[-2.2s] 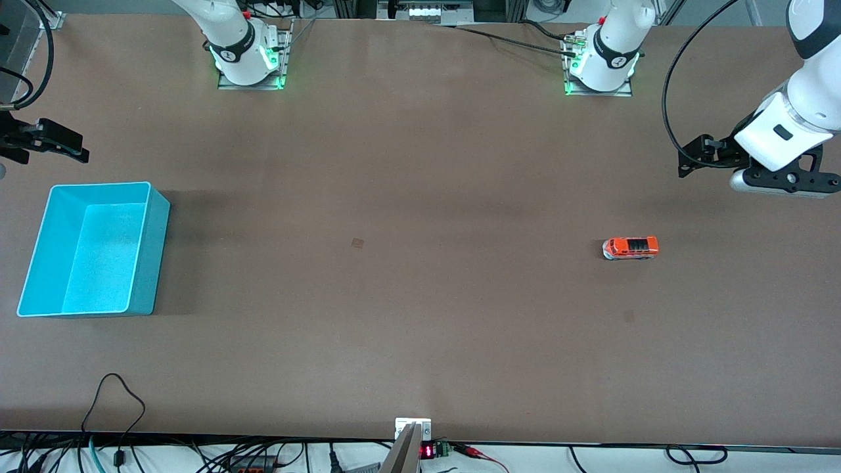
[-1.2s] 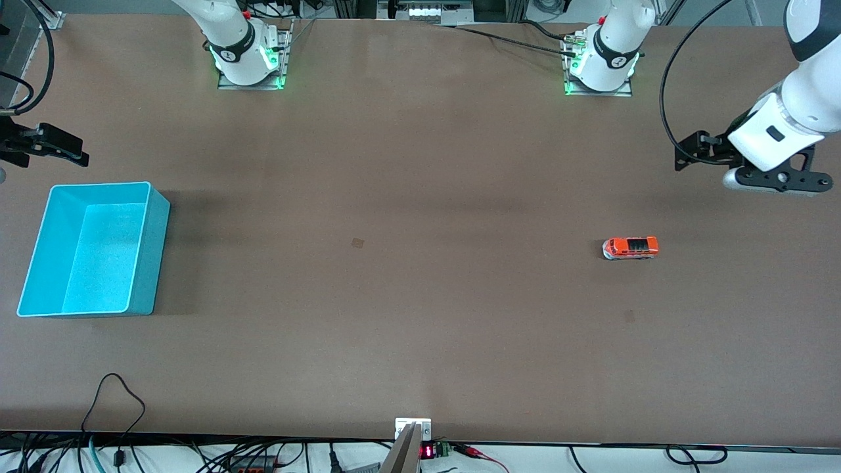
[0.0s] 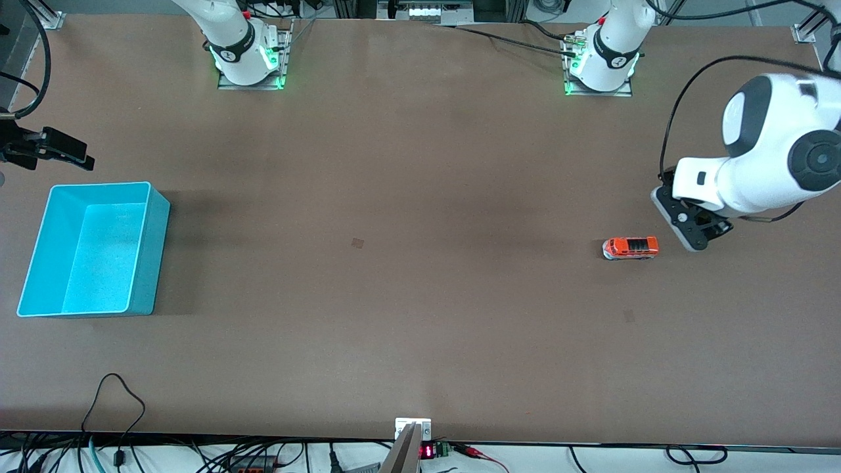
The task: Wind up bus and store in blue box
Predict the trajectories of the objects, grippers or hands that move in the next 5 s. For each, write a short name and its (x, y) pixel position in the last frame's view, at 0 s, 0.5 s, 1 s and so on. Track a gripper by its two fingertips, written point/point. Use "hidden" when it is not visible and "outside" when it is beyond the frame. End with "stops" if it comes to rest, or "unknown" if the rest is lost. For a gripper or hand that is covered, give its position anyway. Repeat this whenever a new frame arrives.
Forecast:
orange toy bus: (631, 247) (631, 247) (631, 247) (631, 247) (633, 248) (653, 248) (683, 247) (709, 247) (668, 249) (600, 252) (464, 261)
robot's left gripper: (662, 191)/(687, 226) (653, 223)/(662, 259) (636, 228)/(642, 261) (630, 237)/(633, 257) (630, 239)/(633, 256) (649, 239)/(653, 257) (703, 238)/(708, 256) (709, 239)/(714, 257) (707, 229)/(712, 262) (709, 219)/(716, 255) (712, 202)/(723, 240)

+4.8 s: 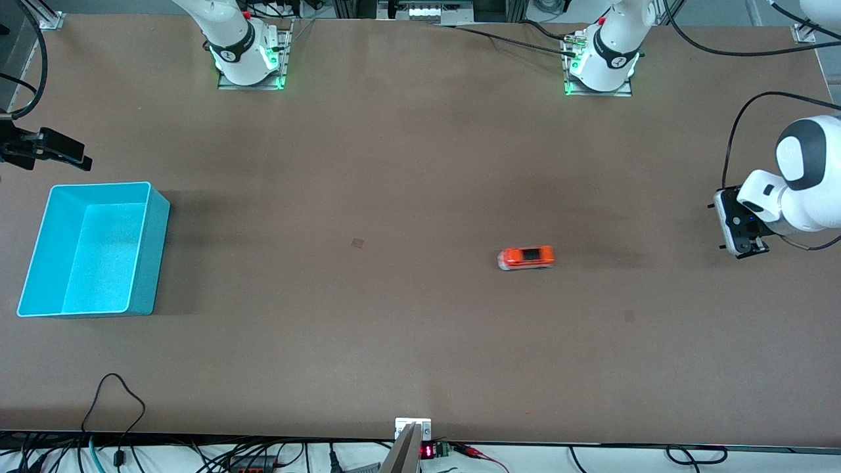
orange toy bus: (526, 258) (359, 268) (234, 276) (183, 279) stops
robot's left gripper: (711, 208)/(722, 244) (716, 193)/(730, 233) (727, 157)/(757, 194) (751, 146)/(798, 175) (719, 148)/(774, 153) (702, 165)/(755, 172) (698, 166)/(749, 173) stops
robot's right gripper: (35, 165)/(87, 165) (35, 165)/(87, 165) (35, 165)/(87, 165) (38, 167)/(90, 168) (60, 183)/(109, 183) (100, 216)/(143, 212) (121, 246)/(155, 221) (141, 272)/(162, 238) (161, 282)/(173, 247) (165, 288)/(176, 253) (170, 292)/(181, 259)

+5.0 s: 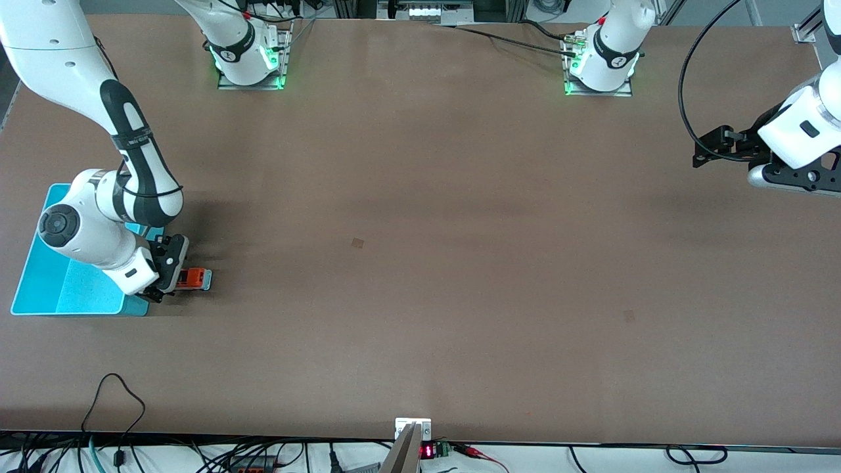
orange toy bus: (183, 279) (183, 279) (177, 281) (139, 271) (76, 251) (75, 241) (95, 240) (105, 240) stops
robot's right gripper: (170, 293)/(181, 259) (176, 291)/(185, 264) (173, 295)/(182, 276) (124, 276)/(144, 260) (51, 245)/(75, 237) (70, 239)/(92, 238) (89, 240)/(109, 241) (92, 239)/(116, 240) (65, 240)/(101, 243) (13, 220)/(61, 218) (31, 185)/(85, 182)

